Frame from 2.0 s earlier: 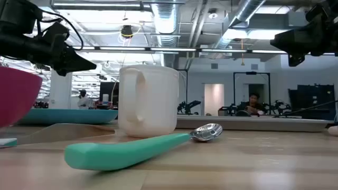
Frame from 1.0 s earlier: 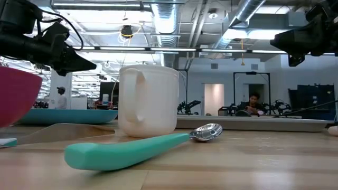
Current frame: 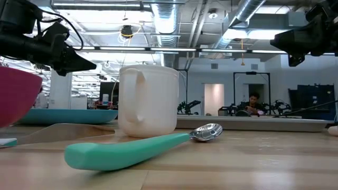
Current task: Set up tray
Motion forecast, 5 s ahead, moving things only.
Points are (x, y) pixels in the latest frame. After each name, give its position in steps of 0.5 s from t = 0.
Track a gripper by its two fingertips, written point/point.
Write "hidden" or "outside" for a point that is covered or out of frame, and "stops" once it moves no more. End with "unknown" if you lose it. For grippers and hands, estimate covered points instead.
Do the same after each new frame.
robot's left gripper: (96, 67)/(96, 67) (96, 67)/(96, 67) (96, 67)/(96, 67) (96, 67)/(96, 67) (97, 62)/(97, 62) (96, 67)/(96, 67) (96, 67)/(96, 67) (96, 67)/(96, 67) (96, 67)/(96, 67) (96, 65)/(96, 65) (97, 53)/(97, 53)
robot's right gripper: (273, 40)/(270, 44) (273, 40)/(270, 44) (273, 40)/(270, 44) (273, 40)/(270, 44) (273, 40)/(270, 44) (271, 35)/(268, 38) (270, 24)/(268, 28) (263, 36)/(264, 40) (260, 54)/(261, 57) (260, 25)/(257, 33) (225, 7)/(223, 20)

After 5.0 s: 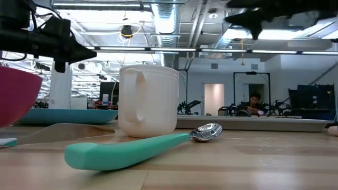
white mug: (148, 101) (148, 101) (148, 101) (148, 101) (152, 101) (174, 97) (204, 74) (238, 64) (249, 91) (251, 96) (256, 101)
robot's right gripper: (225, 7)/(223, 20) (167, 53)/(170, 61) (158, 82)/(162, 85) (157, 70)/(161, 75) (158, 82)/(162, 86) (162, 102)/(164, 102) (209, 76)/(209, 76) (244, 64)/(244, 64) (257, 93)/(257, 93) (259, 94)/(260, 94) (265, 101)/(266, 101)

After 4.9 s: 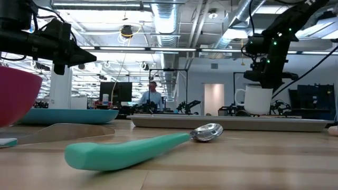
white mug: (256, 100) (256, 102) (257, 108) (254, 109) (252, 109) (251, 109) (255, 110) stops
robot's left gripper: (97, 58)/(97, 58) (97, 58)/(97, 58) (97, 58)/(97, 58) (97, 58)/(97, 58) (97, 58)/(97, 58) (97, 58)/(97, 58) (97, 58)/(97, 58) (98, 55)/(98, 55) (98, 34)/(98, 30) (104, 39)/(106, 34) (113, 87)/(116, 84)
robot's right gripper: (265, 99)/(266, 99) (265, 101)/(266, 101) (265, 102)/(266, 102) (260, 112)/(262, 112) (261, 111)/(265, 111) (255, 102)/(260, 102) (245, 73)/(250, 73) (247, 52)/(250, 53) (251, 72)/(252, 73) (244, 68)/(243, 69) (243, 72)/(243, 74)

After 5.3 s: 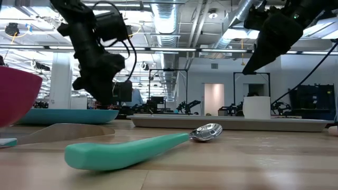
teal plate: (65, 117) (67, 117) (68, 117) (69, 117) (69, 117) (76, 115) (117, 96) (171, 79) (194, 98) (217, 116) (217, 116)
robot's left gripper: (108, 107)/(112, 105) (112, 112)/(115, 110) (110, 112)/(114, 110) (116, 99)/(119, 98) (107, 112)/(109, 112) (103, 121)/(104, 122) (124, 87)/(124, 87) (187, 76)/(187, 76) (217, 106)/(217, 106) (217, 101)/(219, 103) (158, 79)/(158, 79)
robot's right gripper: (243, 73)/(243, 74) (243, 73)/(243, 74) (243, 73)/(243, 74) (243, 73)/(243, 74) (243, 73)/(243, 74) (243, 73)/(243, 74) (243, 73)/(243, 74) (261, 82)/(261, 83) (278, 77)/(277, 79) (284, 72)/(281, 75) (285, 73)/(282, 75)

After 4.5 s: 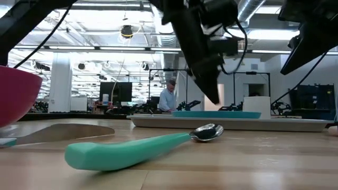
teal plate: (217, 116) (217, 116) (218, 116) (228, 116) (238, 117) (242, 117) stops
pink bowl: (8, 97) (8, 97) (8, 97) (8, 97) (8, 97) (8, 97) (8, 97) (8, 97) (8, 97) (20, 97) (32, 97)
robot's left gripper: (217, 101)/(219, 103) (158, 79)/(158, 79) (160, 113)/(160, 113) (181, 119)/(181, 119) (196, 117)/(196, 117) (164, 67)/(164, 67) (105, 25)/(105, 25) (44, 73)/(43, 73) (40, 79)/(32, 77) (33, 90)/(24, 88) (55, 99)/(54, 99)
robot's right gripper: (284, 72)/(281, 75) (285, 73)/(282, 75) (286, 73)/(283, 75) (285, 73)/(282, 75) (285, 73)/(282, 75) (283, 72)/(280, 74) (282, 72)/(278, 73) (280, 70)/(277, 72) (279, 69)/(275, 70) stops

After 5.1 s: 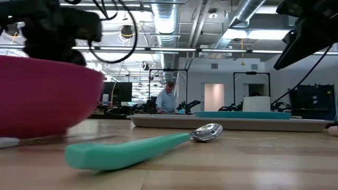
pink bowl: (34, 97) (103, 97) (172, 96) (231, 98) (245, 104) (241, 104) stops
robot's left gripper: (69, 95)/(68, 94) (160, 50)/(160, 50) (192, 73)/(192, 73) (218, 97)/(218, 97) (222, 98)/(225, 97) (222, 94)/(225, 93) (208, 57)/(210, 55) (161, 44)/(162, 44) (155, 30)/(157, 30) (198, 19)/(197, 16) (207, 58)/(206, 56)
robot's right gripper: (278, 68)/(275, 70) (278, 67)/(275, 69) (278, 67)/(275, 69) (280, 68)/(276, 70) (280, 69)/(277, 71) (280, 70)/(277, 71) (280, 70)/(277, 71) (289, 75)/(289, 78) (321, 90)/(325, 95) outside outside

